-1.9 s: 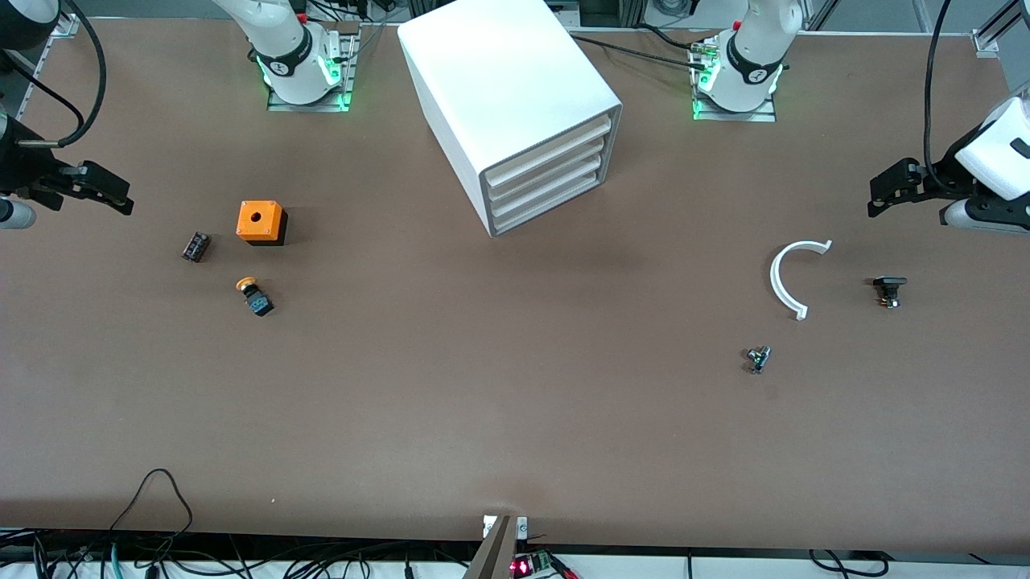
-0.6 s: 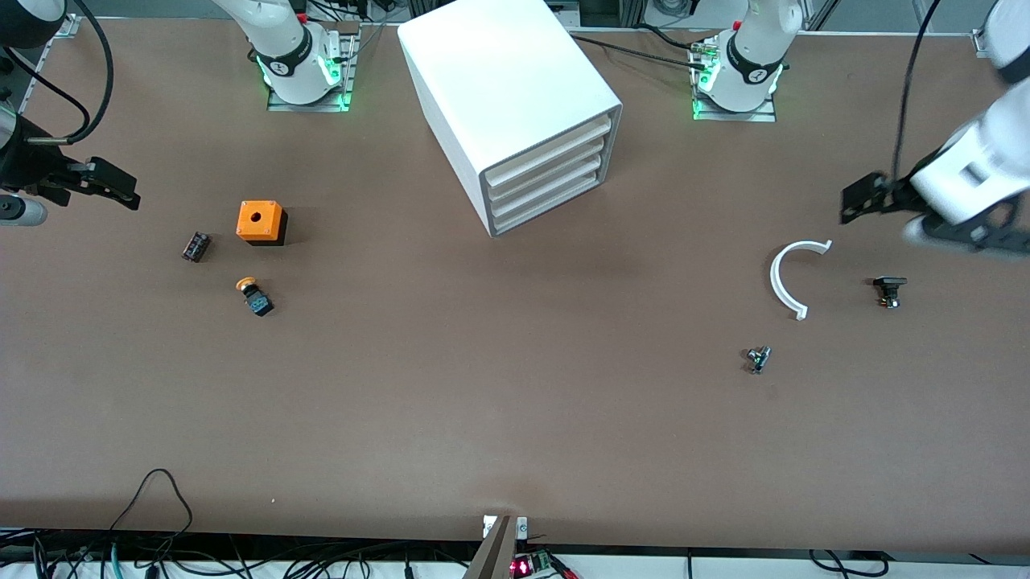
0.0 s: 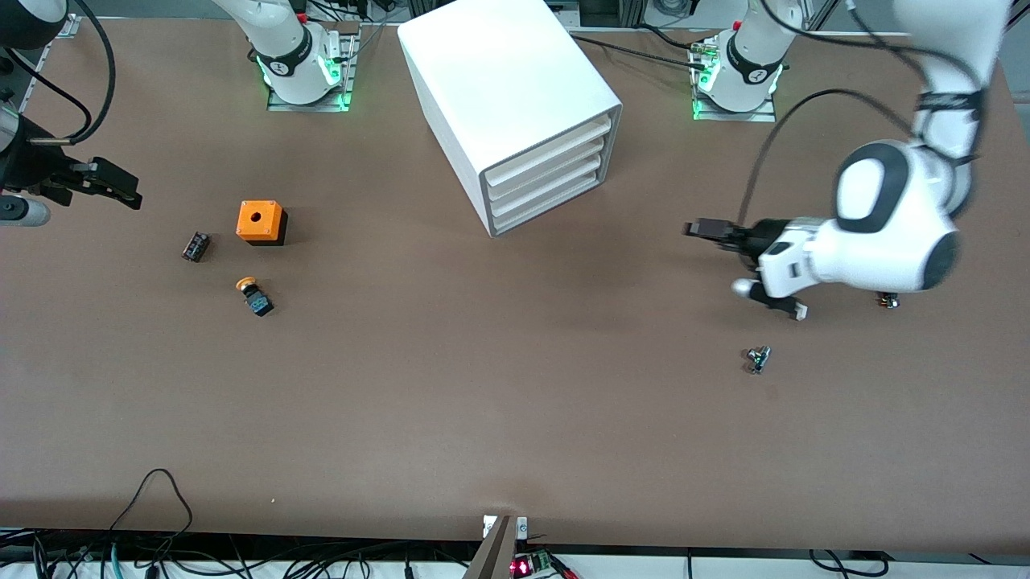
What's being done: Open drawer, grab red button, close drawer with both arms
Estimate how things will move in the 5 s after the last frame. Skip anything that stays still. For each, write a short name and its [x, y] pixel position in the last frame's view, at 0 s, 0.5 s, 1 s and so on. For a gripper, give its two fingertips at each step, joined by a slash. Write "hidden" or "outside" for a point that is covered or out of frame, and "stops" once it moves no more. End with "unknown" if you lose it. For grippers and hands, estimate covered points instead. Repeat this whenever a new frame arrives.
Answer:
white drawer: [526, 116] [526, 116] [526, 116] [527, 117] [534, 133] [552, 170] [570, 206] stops
robot's left gripper: [690, 230]/[723, 244] [592, 193]/[620, 205] [569, 170]/[596, 181] [563, 159]/[585, 168] [575, 189]/[585, 193] [611, 248]/[628, 253] [663, 281]/[695, 292] [821, 271]/[866, 286] [900, 238]/[965, 249] [895, 236]/[960, 240] [885, 235]/[951, 240]
robot's right gripper: [72, 201]/[136, 204] [119, 214]/[181, 213] [135, 216]/[196, 212] [179, 218]/[239, 209] [226, 214]/[284, 199] [252, 215]/[309, 198] [332, 235]/[382, 203] [453, 248]/[484, 203] [509, 223]/[527, 175] [557, 228]/[565, 180] [576, 234]/[574, 189]

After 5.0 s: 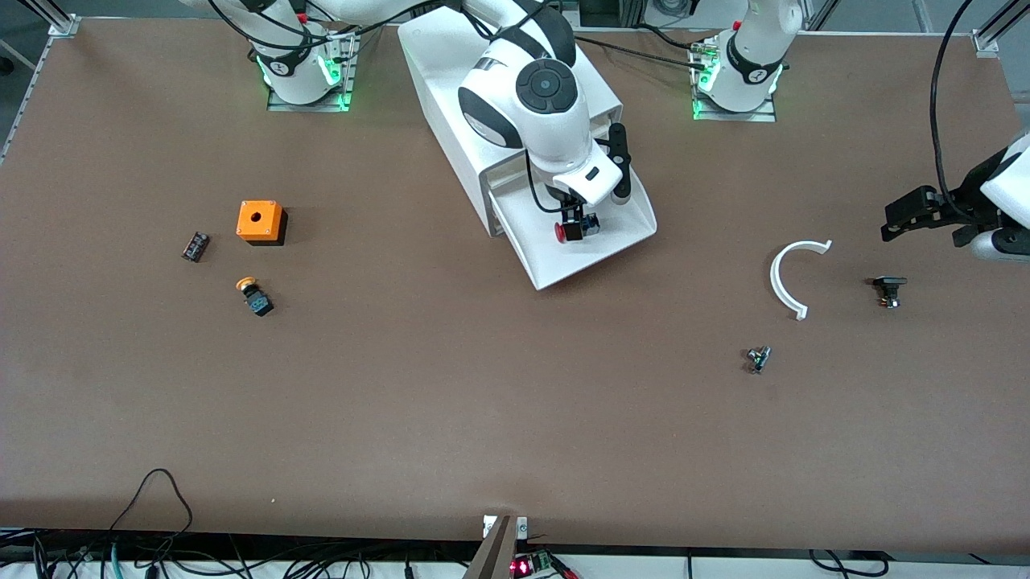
white drawer: [570, 206] [570, 206] [570, 206] [570, 206] [570, 206] [570, 206] [570, 206] [570, 206] [564, 194] [543, 150] [526, 116]
red push button: [576, 227] [576, 227] [576, 227] [576, 222] [575, 216] [567, 229] [509, 277] hidden [346, 288] [346, 280] [336, 271]
robot's left gripper: [885, 235]/[951, 240] [886, 235]/[951, 240] [885, 235]/[951, 240] [885, 236]/[951, 242] [883, 239]/[948, 245] [880, 246]/[945, 252] [774, 303]/[828, 301] [669, 307]/[711, 297] [613, 261]/[655, 257] [579, 214]/[621, 218] [563, 191]/[604, 198]
robot's right gripper: [576, 234]/[573, 190] [579, 234]/[569, 193] [580, 236]/[570, 196] [586, 228]/[576, 196] [584, 224]/[579, 208] [582, 236]/[579, 221] [513, 287]/[521, 271] [432, 308]/[449, 301] [357, 307]/[374, 305] [334, 290]/[350, 289] [319, 286]/[335, 283]

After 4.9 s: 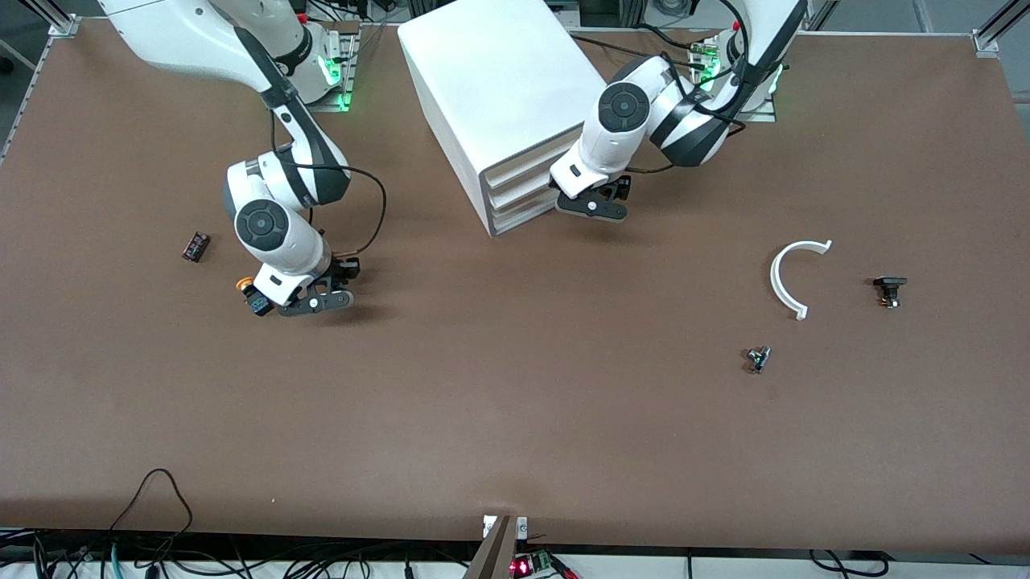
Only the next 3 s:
red push button: [341, 270] [321, 274] hidden [311, 281] stops
robot's left gripper: [563, 192]/[604, 200] [570, 203]/[612, 209] [639, 262]/[688, 260] [744, 224]/[804, 230] [834, 194]/[899, 205] [822, 202]/[886, 214] [823, 202]/[886, 214]
robot's right gripper: [326, 284]/[342, 281] [305, 292]/[321, 289] [293, 291]/[332, 285] [262, 275]/[315, 275] [157, 270]/[219, 280] [41, 257]/[108, 265] [44, 221]/[113, 226]

